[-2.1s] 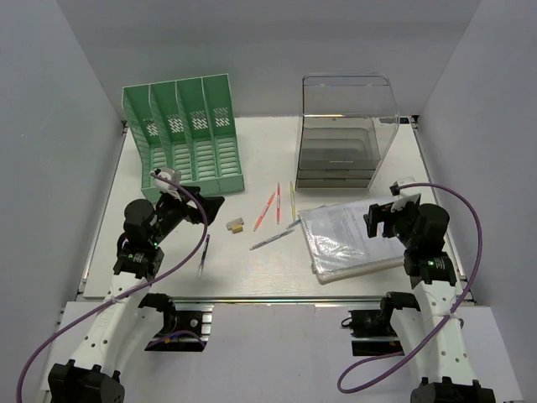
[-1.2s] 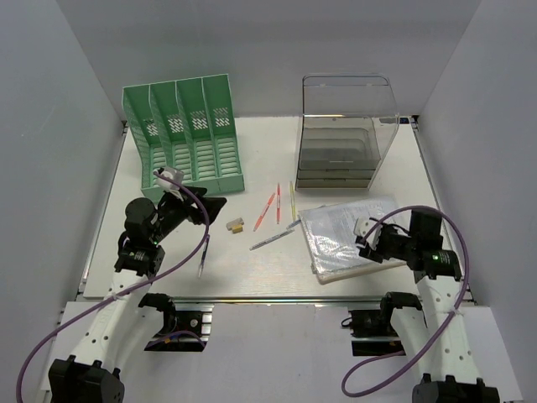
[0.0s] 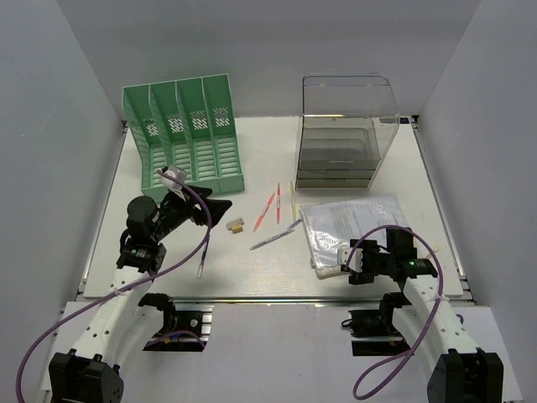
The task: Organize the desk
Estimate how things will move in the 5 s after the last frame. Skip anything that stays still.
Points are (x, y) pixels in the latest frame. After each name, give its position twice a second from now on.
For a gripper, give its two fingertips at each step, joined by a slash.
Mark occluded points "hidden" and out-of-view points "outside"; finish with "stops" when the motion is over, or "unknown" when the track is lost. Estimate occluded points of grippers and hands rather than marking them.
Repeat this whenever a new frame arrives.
translucent document pouch: (358, 235) (361, 229) (361, 229) (360, 221) (360, 214) (360, 207) (356, 197) (349, 186) (342, 183) (335, 179) (336, 179)
robot's left gripper: (213, 190)/(231, 201) (214, 191)/(231, 201) (215, 193)/(233, 203) (217, 194)/(234, 204) (227, 197)/(237, 205) (246, 203)/(254, 210) (265, 208)/(274, 216) (277, 200)/(288, 211) (287, 191)/(301, 205) (295, 185)/(307, 199) (301, 182)/(311, 193)
robot's right gripper: (350, 270)/(351, 248) (351, 262)/(350, 250) (352, 263)/(351, 260) (352, 250)/(352, 250) (357, 227)/(357, 227) (361, 205)/(361, 205) (359, 187)/(359, 187) (356, 164)/(356, 164) (347, 154)/(347, 154) stops

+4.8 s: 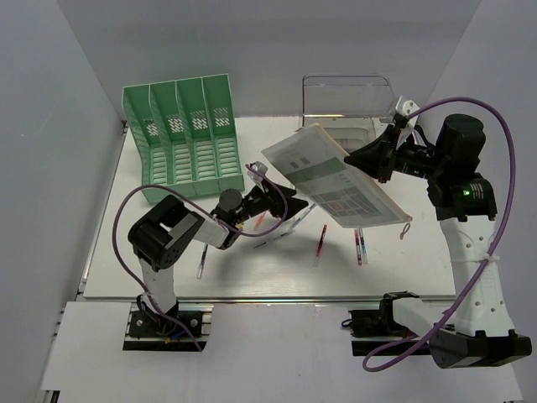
translucent document pouch: (335, 179) (337, 179) (339, 172) (317, 150) (293, 129) (255, 108) (228, 98) (210, 92) (200, 89) (209, 95) (209, 100)
robot's left gripper: (297, 191)/(308, 201) (303, 175)/(312, 187) (307, 169)/(309, 171) (301, 173)/(301, 173) (262, 168)/(262, 168) (233, 126)/(233, 126) (210, 118)/(210, 118) (208, 113)/(208, 113) (201, 110)/(201, 110) (215, 112)/(215, 112) (214, 110)/(214, 110)
robot's right gripper: (345, 156)/(345, 156) (346, 156)/(346, 156) (351, 149)/(351, 149) (360, 142)/(360, 142) (358, 154)/(373, 135) (360, 181)/(371, 169) (348, 211)/(348, 211) (344, 221)/(345, 220) stops

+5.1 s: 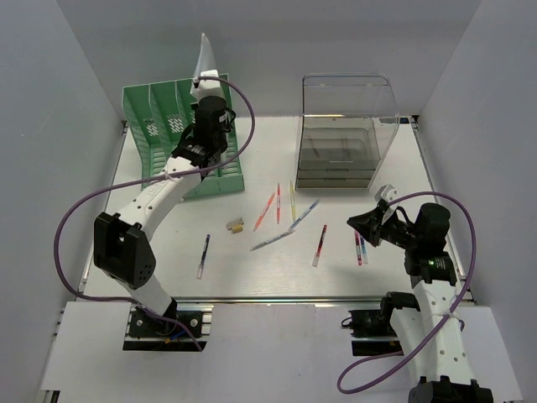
translucent document pouch: (208, 100) (216, 114) (216, 117) (209, 119) stops
robot's left gripper: (214, 110)/(214, 110) (213, 126)/(224, 124) (200, 122)/(225, 118) (227, 167)/(240, 171) (235, 194)/(250, 207) (229, 195)/(245, 209) stops
robot's right gripper: (347, 219)/(348, 218) (347, 220)/(350, 217) (344, 223)/(354, 212) (346, 194)/(357, 190) (346, 185)/(353, 188) (348, 173)/(352, 177) (348, 167)/(351, 172) (349, 160)/(351, 164) (350, 158)/(351, 160) stops

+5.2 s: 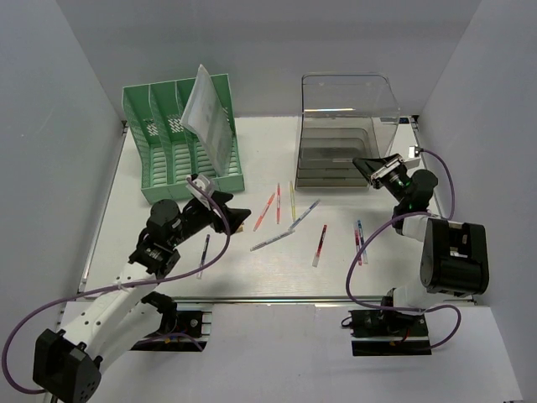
clear organizer box lid: (347, 118) (348, 116) (349, 112) (349, 110) stops
robot's left gripper: (234, 195)/(250, 210) (254, 178)/(268, 188) (274, 143)/(289, 150) (286, 144)/(298, 153) (295, 132)/(306, 139) (306, 135)/(312, 140) (310, 134)/(313, 137) (312, 132)/(313, 132) stops
robot's right gripper: (354, 159)/(354, 159) (357, 156)/(357, 156) (358, 153)/(358, 153) (360, 149)/(360, 149) (360, 149)/(360, 149) (360, 149)/(360, 149) (360, 149)/(360, 149) (360, 145)/(362, 149) (349, 169)/(356, 168) (336, 206)/(340, 191) (333, 238)/(330, 223)

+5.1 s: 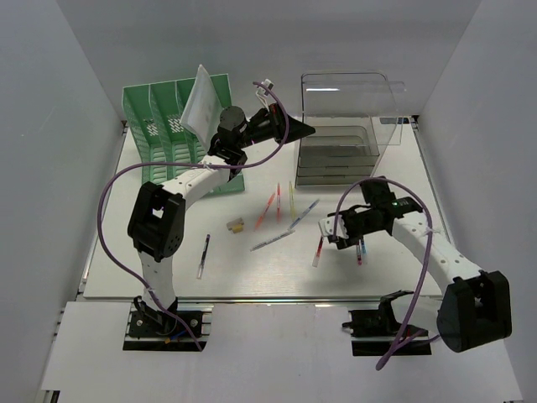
yellow eraser: (237, 229) (237, 229) (237, 229) (237, 229) hidden hidden hidden hidden hidden hidden (326, 161)
robot's left gripper: (313, 128)/(313, 128) (313, 129)/(313, 129) (313, 129)/(313, 129) (311, 131)/(312, 132) (306, 133)/(307, 133) (305, 133)/(305, 133) (304, 134)/(305, 135) (304, 134)/(304, 134) (305, 132)/(305, 132) (306, 126)/(306, 126) (307, 120)/(307, 120)
robot's right gripper: (330, 240)/(326, 227) (285, 239)/(281, 225) (254, 234)/(249, 221) (244, 231)/(239, 218) (240, 232)/(235, 220) (241, 233)/(236, 223) (239, 233)/(236, 226) (249, 231)/(249, 229) (298, 210)/(298, 208) (326, 183)/(327, 182) (327, 164)/(329, 162)

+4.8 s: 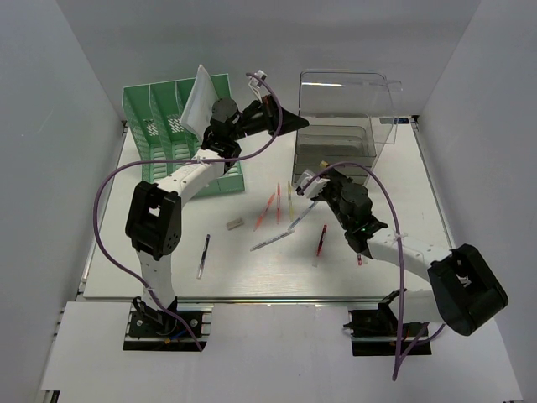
yellow eraser: (324, 165) (331, 152) (332, 144) (331, 140) hidden (338, 150) stops
robot's right gripper: (327, 167)/(328, 166) (333, 157)/(335, 156) (334, 141)/(336, 140) (328, 144)/(338, 138) (322, 157)/(336, 146) (304, 202)/(306, 192) (267, 225)/(262, 207) (246, 228)/(240, 212) (239, 228)/(234, 214) (238, 226)/(235, 218) (260, 234)/(259, 230)

